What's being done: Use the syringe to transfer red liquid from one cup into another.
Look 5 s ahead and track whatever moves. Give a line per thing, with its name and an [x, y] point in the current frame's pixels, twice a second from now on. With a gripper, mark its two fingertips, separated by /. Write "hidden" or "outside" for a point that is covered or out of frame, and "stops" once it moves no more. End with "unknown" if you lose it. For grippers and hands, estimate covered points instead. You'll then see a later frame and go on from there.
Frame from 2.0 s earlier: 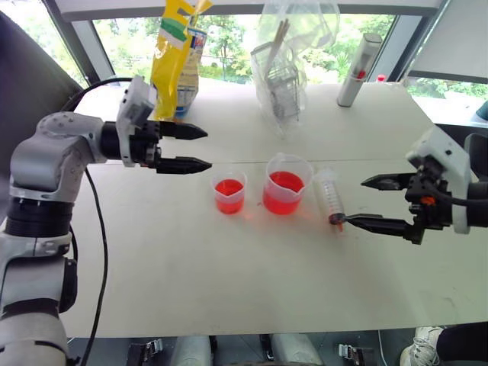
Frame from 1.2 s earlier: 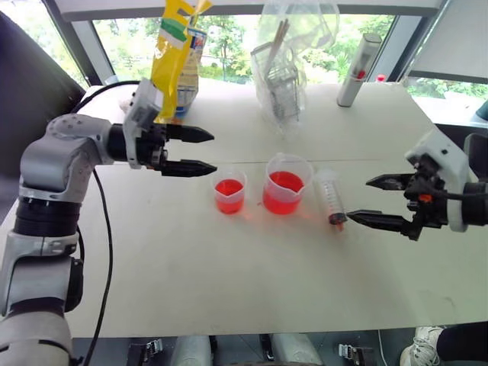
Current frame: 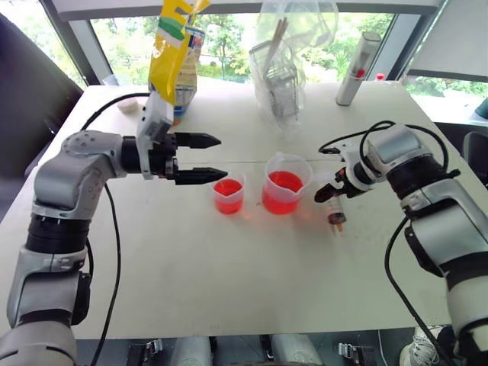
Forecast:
clear plastic syringe: [330, 196] [335, 199] [317, 163] [299, 127] [288, 133] [282, 145] [278, 154] [278, 154] [281, 152] stops
left gripper: [222, 143]/[228, 174] [222, 142]/[229, 173] [226, 132]/[232, 164] [231, 122]/[236, 154] [246, 118]/[252, 149] [262, 111]/[271, 139] [277, 106]/[288, 130] [277, 116]/[284, 124] [279, 113]/[285, 117] [280, 106]/[286, 111] [280, 103]/[286, 109]
right gripper: [315, 201]/[319, 191] [322, 199]/[327, 189] [302, 164]/[315, 154] [282, 128]/[303, 118] [272, 136]/[294, 126] [267, 147]/[288, 138] [263, 156]/[283, 146] stops

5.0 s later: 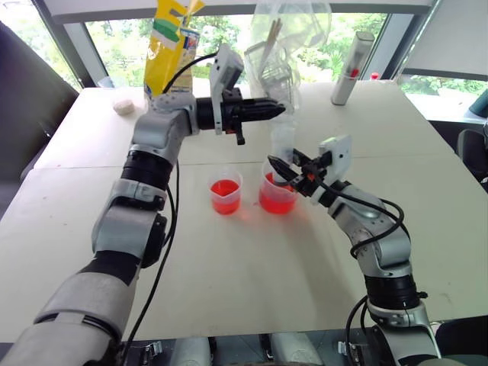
clear plastic syringe: [282, 149] [282, 149] [275, 150] [278, 106] [252, 102] [226, 129] [222, 136] [221, 141] [221, 142] [222, 143] [219, 124]
left gripper: [280, 103]/[286, 109] [280, 102]/[286, 108] [273, 72]/[287, 101] [218, 86]/[231, 112] [206, 84]/[219, 110] [205, 73]/[216, 100] [217, 82]/[223, 92] [222, 93]/[226, 99] [223, 96]/[228, 104] [223, 100]/[229, 110] [209, 110]/[220, 139]
right gripper: [267, 156]/[287, 146] [267, 156]/[287, 146] [261, 161]/[280, 150] [259, 119]/[282, 104] [233, 115]/[256, 99] [210, 141]/[230, 126] [206, 146]/[225, 133] [206, 150]/[224, 136] [206, 148]/[224, 135] [206, 146]/[225, 133] [201, 131]/[222, 117]

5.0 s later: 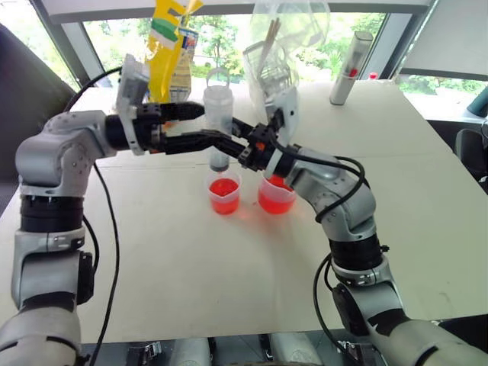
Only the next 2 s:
clear plastic syringe: [219, 124] [254, 77] [338, 146] [329, 192] [322, 192]
left gripper: [209, 110]/[220, 139] [204, 147]/[213, 177] [211, 167]/[216, 200] [213, 168]/[217, 203] [215, 170]/[219, 205]
right gripper: [201, 131]/[222, 117] [236, 86]/[258, 75] [322, 148]/[330, 140] [315, 189]/[320, 182] [307, 186]/[313, 179]

